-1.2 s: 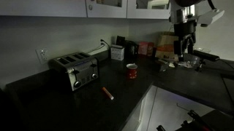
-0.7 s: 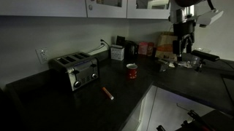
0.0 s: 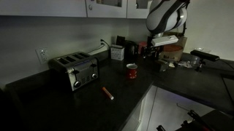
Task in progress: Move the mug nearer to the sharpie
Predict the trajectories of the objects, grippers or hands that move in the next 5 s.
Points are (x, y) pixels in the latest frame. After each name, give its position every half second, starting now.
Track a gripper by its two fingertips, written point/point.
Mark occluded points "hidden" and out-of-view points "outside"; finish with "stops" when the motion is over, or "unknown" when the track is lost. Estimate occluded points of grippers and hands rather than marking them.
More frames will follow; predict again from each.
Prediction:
red mug: (132, 71) (132, 71) (132, 71) (132, 71) (132, 72) (127, 77) (120, 81) (117, 81) (114, 81) (112, 81) (111, 81)
gripper: (156, 58)/(145, 60) (145, 64)/(135, 63) (142, 68)/(134, 66) (139, 71)/(137, 71) (137, 72)/(136, 72) (132, 75)/(131, 75) (126, 80)/(125, 80) (122, 78)/(121, 79) (119, 79)/(118, 79) (117, 78)/(116, 78) (118, 78)/(113, 80)

